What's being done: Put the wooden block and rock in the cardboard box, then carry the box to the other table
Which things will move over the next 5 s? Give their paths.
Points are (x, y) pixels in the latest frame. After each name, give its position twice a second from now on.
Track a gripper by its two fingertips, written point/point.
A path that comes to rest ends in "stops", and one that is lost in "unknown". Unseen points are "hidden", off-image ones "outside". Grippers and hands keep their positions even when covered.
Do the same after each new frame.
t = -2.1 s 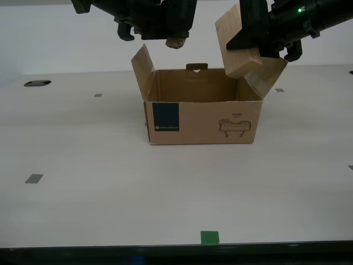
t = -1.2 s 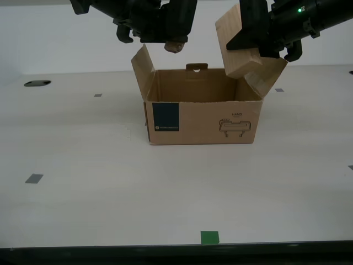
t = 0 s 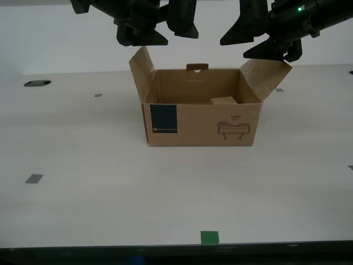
left gripper: (167, 43)/(198, 36) (168, 34)/(199, 25) outside outside outside outside outside outside outside (109, 31)/(141, 17) (116, 48)/(148, 36)
right gripper: (221, 43)/(244, 56) (222, 25)/(246, 43) outside outside outside outside outside outside outside (290, 8)/(318, 29) (275, 25)/(303, 44)

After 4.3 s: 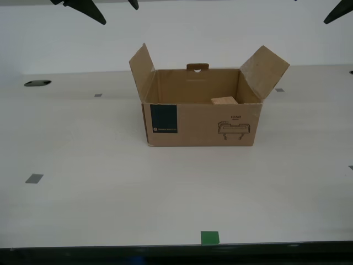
left gripper: (105, 24)/(137, 9) (113, 41)/(145, 28) (121, 59)/(153, 47) (129, 67)/(161, 56) (136, 63)/(168, 52) (136, 76)/(167, 65) (138, 85)/(168, 75) stops
right gripper: (296, 1)/(324, 23) (281, 18)/(309, 38) (267, 35)/(294, 53) (255, 50)/(282, 66) (246, 61)/(276, 73) (241, 71)/(271, 84) (238, 70)/(268, 83) (237, 72)/(267, 84) (235, 76)/(266, 88) (234, 77)/(265, 89) (233, 74)/(264, 87)

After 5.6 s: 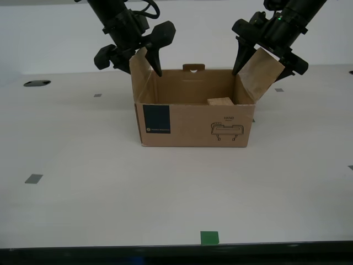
cardboard box: (196, 105) (198, 105) (199, 105) (200, 103) (203, 84) (204, 61) (205, 53) (207, 55) (209, 56) (210, 58) (212, 59)
wooden block: (221, 113) (222, 113) (224, 113) (226, 110) (231, 90) (234, 69) (235, 64) (238, 67) (240, 68) (241, 70) (243, 71)
left gripper: (145, 82)/(161, 76) (146, 82)/(156, 78) (147, 82)/(151, 81) (147, 81)/(150, 80) (147, 64)/(149, 63) (144, 39)/(147, 38) (143, 30)/(145, 28) (143, 31)/(146, 30) (144, 33)/(147, 31) stops
right gripper: (233, 75)/(264, 86) (239, 78)/(257, 85) (245, 81)/(250, 84) (246, 77)/(249, 79) (250, 56)/(253, 57) (256, 31)/(259, 33) (259, 24)/(262, 26) (262, 24)/(265, 26) (264, 24)/(267, 26) (266, 26)/(268, 27) (267, 26)/(270, 28)

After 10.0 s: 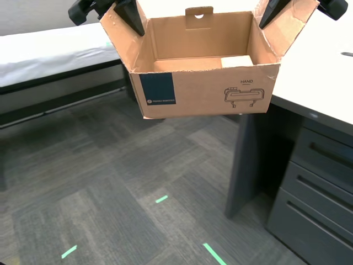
left gripper: (141, 38)/(143, 36) (141, 35)/(144, 33) (142, 32)/(145, 31) (143, 31)/(146, 29) (143, 31)/(146, 29) (143, 32)/(145, 30) (143, 30)/(146, 28) (144, 28)/(147, 26) (143, 30)/(146, 28) (143, 31)/(146, 30) (143, 35)/(146, 33)

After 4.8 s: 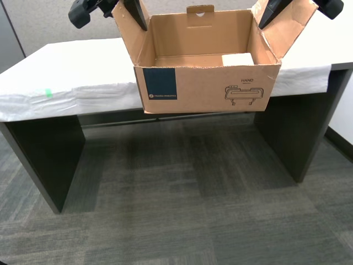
cardboard box: (206, 59) (207, 62) (207, 62) (207, 62) (207, 62) (206, 62) (205, 64) (201, 61) (197, 56) (194, 58) (194, 61)
wooden block: (238, 71) (240, 71) (240, 71) (240, 71) (240, 71) (239, 72) (239, 73) (235, 71) (231, 68) (228, 69) (227, 72)
left gripper: (144, 33)/(147, 31) (142, 38)/(145, 36) (143, 39)/(145, 37) (143, 39)/(146, 38) (143, 39)/(146, 38) (142, 40)/(145, 38) (140, 42)/(143, 40) (138, 38)/(140, 37) (135, 31)/(138, 30) (135, 32)/(138, 31) (136, 36)/(138, 34)
right gripper: (260, 29)/(263, 30) (260, 29)/(263, 30) (260, 29)/(263, 31) (260, 29)/(263, 31) (260, 29)/(263, 31) (260, 30)/(263, 31) (259, 30)/(261, 32) (256, 29)/(258, 30) (252, 26)/(255, 28) (248, 29)/(251, 30) (247, 32)/(249, 34)

